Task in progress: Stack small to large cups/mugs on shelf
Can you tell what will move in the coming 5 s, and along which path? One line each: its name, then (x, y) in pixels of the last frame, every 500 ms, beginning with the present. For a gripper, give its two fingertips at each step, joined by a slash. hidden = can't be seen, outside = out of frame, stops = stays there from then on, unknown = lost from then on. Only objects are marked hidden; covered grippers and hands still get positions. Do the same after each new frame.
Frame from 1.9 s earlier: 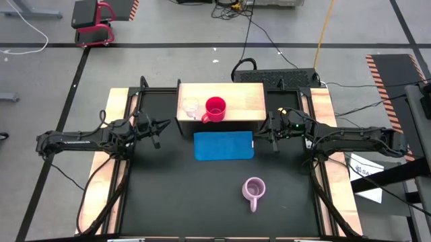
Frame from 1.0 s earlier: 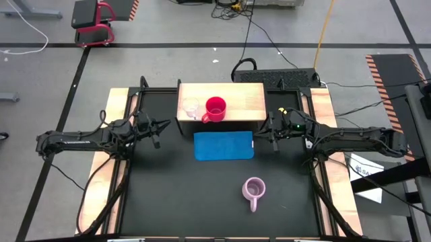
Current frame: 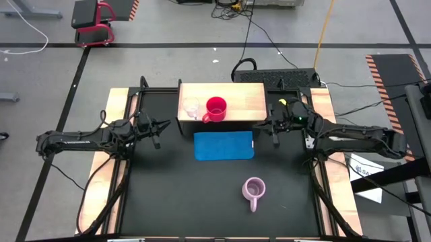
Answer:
right gripper: (252, 126)/(252, 128) (244, 115)/(244, 117) (236, 104)/(236, 105) (228, 93)/(228, 94) (216, 93)/(217, 94) (217, 101)/(218, 103) (215, 100)/(219, 105) (217, 101)/(222, 111) (219, 104)/(223, 117) stops

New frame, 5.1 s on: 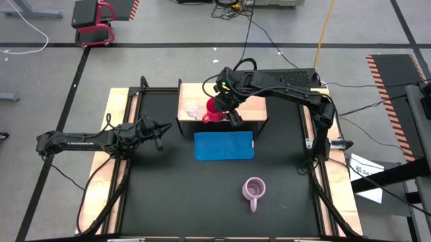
right gripper: (217, 106)/(220, 119) (217, 109)/(220, 116) (218, 110)/(219, 114) (222, 109)/(223, 114) (227, 109)/(228, 113) (228, 112)/(230, 116) (228, 111)/(229, 115) (226, 111)/(227, 115) (223, 108)/(224, 113) stops

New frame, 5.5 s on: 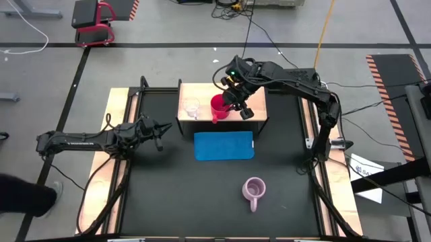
left gripper: (172, 124)/(172, 125) (172, 124)/(172, 125) (172, 124)/(172, 125) (172, 123)/(172, 125) (172, 123)/(172, 124) (172, 122)/(172, 123) (172, 124)/(172, 126) (174, 129)/(174, 131) (174, 137)/(174, 139) (174, 145)/(174, 147) (174, 146)/(174, 148)
right gripper: (222, 106)/(226, 112) (227, 109)/(230, 112) (232, 112)/(234, 112) (241, 126)/(242, 128) (251, 140)/(252, 141) (258, 147)/(258, 149) (260, 148)/(260, 150) (260, 147)/(260, 149) (264, 157)/(264, 159) (268, 171)/(269, 172) (268, 175)/(269, 177)

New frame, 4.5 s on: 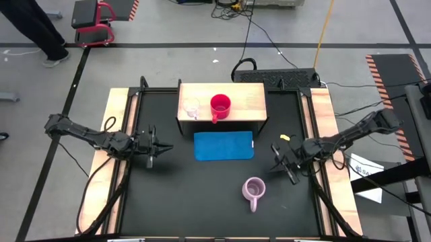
left gripper: (174, 145)/(174, 147) (174, 146)/(174, 148) (172, 142)/(172, 144) (170, 139)/(170, 141) (168, 138)/(168, 140) stops
right gripper: (268, 171)/(269, 172) (268, 175)/(269, 177) (271, 166)/(271, 168) (271, 162)/(271, 164) (269, 161)/(270, 163) (268, 160)/(269, 162) (271, 159)/(271, 161) (270, 164)/(271, 166) (269, 170)/(270, 172) (268, 176)/(270, 178) (264, 184)/(269, 190)

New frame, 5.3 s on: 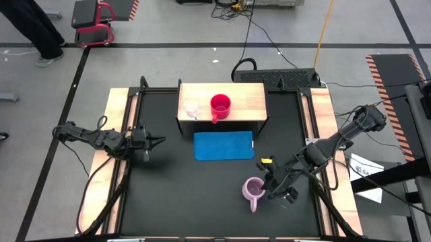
right gripper: (261, 190)/(268, 198) (257, 194)/(265, 198) (255, 196)/(264, 199) (256, 192)/(264, 196) (253, 183)/(261, 189) (250, 179)/(257, 185) (250, 178)/(257, 185) (251, 178)/(257, 185) (253, 180)/(257, 184) stops

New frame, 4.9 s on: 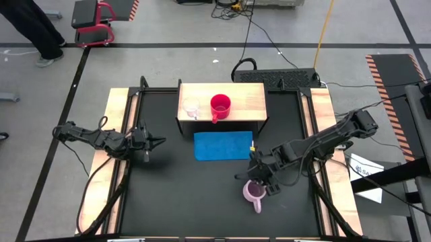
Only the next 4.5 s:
lilac ribbed mug: (255, 192) (255, 192) (255, 192) (255, 193) (256, 191) (259, 187) (262, 182) (271, 171) (273, 166) (274, 165)
right gripper: (255, 180)/(258, 184) (255, 180)/(258, 184) (255, 180)/(258, 184) (255, 180)/(257, 184) (255, 179)/(257, 183) (256, 174)/(259, 178) (259, 167)/(262, 171) (269, 155)/(272, 159) (272, 148)/(275, 152) (275, 147)/(277, 151)

